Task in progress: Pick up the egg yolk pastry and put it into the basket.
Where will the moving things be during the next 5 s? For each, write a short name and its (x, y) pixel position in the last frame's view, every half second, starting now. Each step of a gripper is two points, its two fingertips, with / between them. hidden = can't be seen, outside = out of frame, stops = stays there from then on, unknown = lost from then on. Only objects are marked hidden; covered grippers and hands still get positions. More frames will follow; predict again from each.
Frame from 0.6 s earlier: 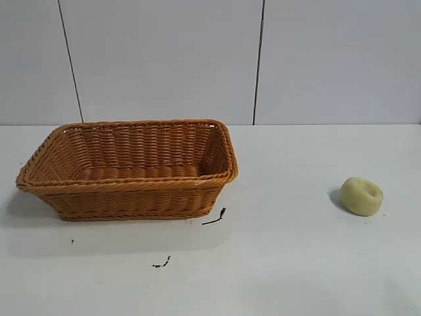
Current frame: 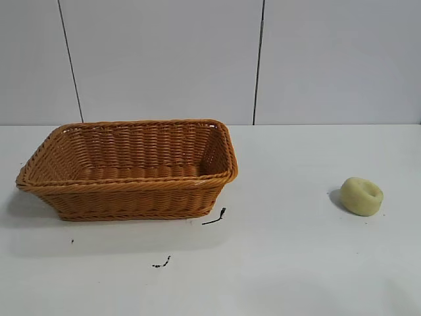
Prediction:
pale yellow egg yolk pastry: (361, 196) (361, 196) (361, 196) (361, 196) (361, 196) (361, 196) (361, 196) (362, 189) (317, 118) (270, 43) (218, 75)
black robot gripper: outside outside (415, 163)/(420, 160) (383, 157)/(412, 155) (341, 150)/(400, 147) (336, 162)/(397, 159) (331, 201)/(389, 197) (355, 198)/(377, 186) (310, 126)/(331, 113) (262, 51)/(283, 37) (204, 75)/(234, 61)

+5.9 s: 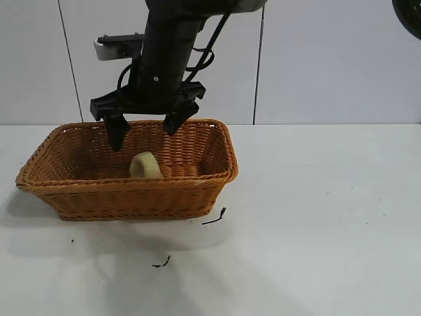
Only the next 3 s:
black robot gripper: (116, 151)/(170, 135) (153, 102)/(205, 89) (245, 78)/(294, 70) (312, 66)/(363, 62) (359, 38)/(417, 34) outside outside

